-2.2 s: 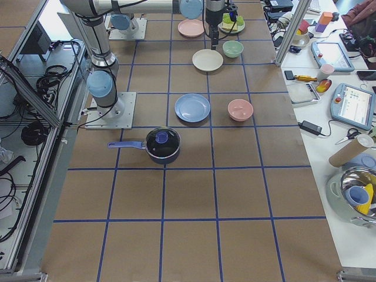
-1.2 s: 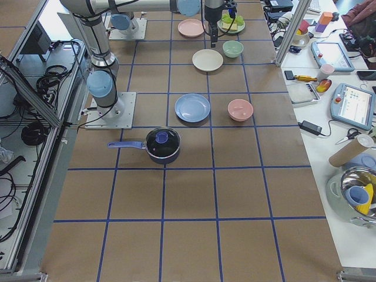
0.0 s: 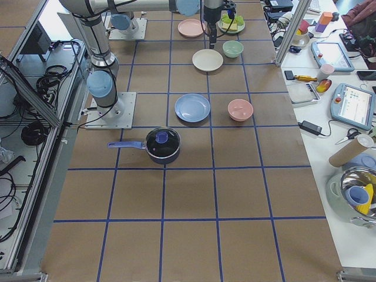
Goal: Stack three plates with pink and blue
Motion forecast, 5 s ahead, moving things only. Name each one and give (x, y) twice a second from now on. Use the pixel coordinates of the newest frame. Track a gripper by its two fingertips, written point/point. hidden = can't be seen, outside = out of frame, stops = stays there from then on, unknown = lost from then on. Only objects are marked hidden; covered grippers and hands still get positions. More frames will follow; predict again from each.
pink plate: (191, 28) (191, 28) (191, 28) (191, 28) (191, 28) (191, 27) (191, 27) (193, 27) (197, 27) (202, 25) (205, 27)
robot's left gripper: outside outside outside outside/(201, 7) (195, 19)/(195, 27) (192, 29)/(192, 36) (192, 34)/(192, 37) (194, 34)/(194, 35) (198, 32)/(198, 33) (206, 28)/(206, 28) (213, 35)/(213, 35)
robot's right gripper: (210, 37)/(212, 48) (211, 41)/(212, 52) (209, 51)/(212, 62) (209, 56)/(211, 67) (210, 64)/(212, 75) (207, 72)/(209, 84) (204, 87)/(205, 99) (200, 96)/(201, 107) (195, 104)/(196, 115) (193, 107)/(194, 117) (193, 109)/(194, 120)

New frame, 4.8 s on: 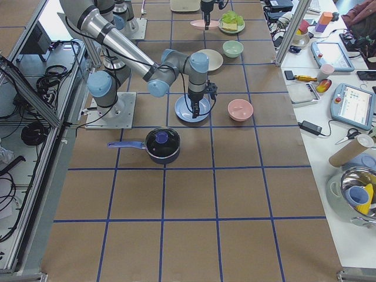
pink plate: (205, 23) (205, 34) (205, 45) (206, 56) stops
blue plate: (192, 107) (192, 107) (192, 107) (192, 107) (192, 107) (192, 107) (192, 107) (194, 107) (195, 107) (197, 105) (197, 96)
robot's left gripper: (211, 30)/(211, 30) (213, 46)/(214, 47) (209, 58)/(209, 58) (208, 62)/(208, 62) (210, 59)/(210, 64) (213, 39)/(215, 48) (208, 3)/(209, 11) outside stops
robot's right gripper: (193, 108)/(195, 119) (193, 111)/(194, 121) (194, 113)/(195, 123) (195, 116)/(196, 124) (195, 118)/(196, 124) (195, 119)/(195, 124) (195, 120)/(195, 125) (195, 122)/(195, 123) (198, 122)/(198, 122) (199, 117)/(199, 117) (198, 107)/(198, 107)

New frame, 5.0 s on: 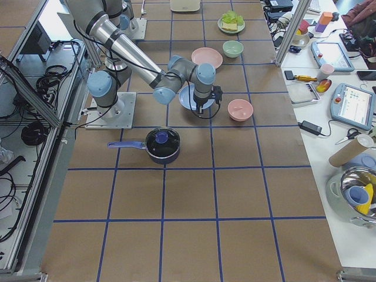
blue plate: (197, 97) (200, 84) (203, 71) (205, 63) (207, 56) stops
robot's right gripper: (198, 107)/(198, 108) (202, 95)/(202, 95) (204, 81)/(204, 82) (208, 72)/(208, 72) (208, 65)/(208, 66) (208, 64)/(208, 65) (210, 65)/(210, 65) (209, 65)/(209, 66) (209, 66)/(209, 66) (209, 65)/(209, 67) (211, 60)/(211, 67)

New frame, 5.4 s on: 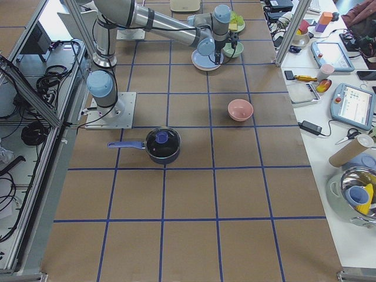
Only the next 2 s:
robot's right gripper: (216, 52)/(216, 64) (219, 46)/(220, 59) (211, 44)/(212, 56) (198, 40)/(198, 52) (195, 36)/(195, 49)

